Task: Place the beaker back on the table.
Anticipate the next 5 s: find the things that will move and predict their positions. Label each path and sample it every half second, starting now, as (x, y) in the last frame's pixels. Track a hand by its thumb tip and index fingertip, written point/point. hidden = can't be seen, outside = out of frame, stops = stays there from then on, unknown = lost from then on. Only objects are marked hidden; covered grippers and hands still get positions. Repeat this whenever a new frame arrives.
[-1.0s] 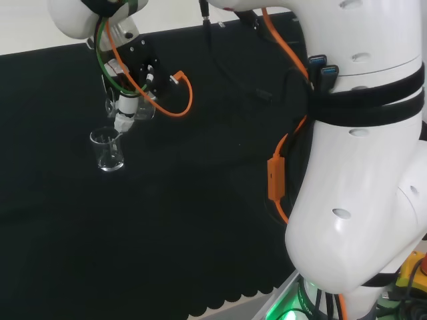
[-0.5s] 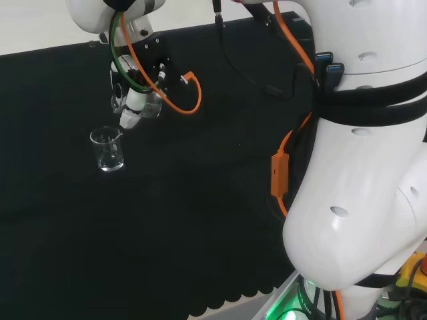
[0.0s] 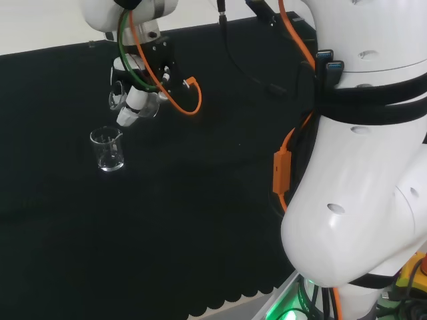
clear glass beaker: (135, 101) (134, 102) (139, 108) (145, 111) (146, 116) (147, 122) (148, 123) (148, 124) (147, 126) (151, 126) (155, 126)
white and black robot hand: (122, 123)/(115, 102) (119, 122)/(115, 100) (125, 125)/(120, 103) (129, 125)/(125, 105) (131, 130)/(128, 109) (132, 134)/(130, 114) (133, 135)/(131, 115) (133, 135)/(131, 115) (132, 136)/(130, 117) (135, 135)/(134, 117) (140, 135)/(138, 116)

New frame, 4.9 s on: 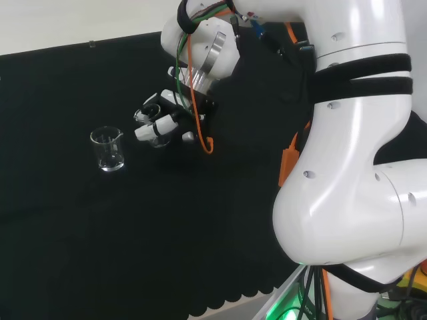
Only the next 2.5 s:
white and black robot hand: (139, 135)/(137, 117) (143, 135)/(141, 115) (143, 132)/(140, 109) (143, 128)/(138, 103) (144, 121)/(139, 94) (152, 113)/(148, 85)

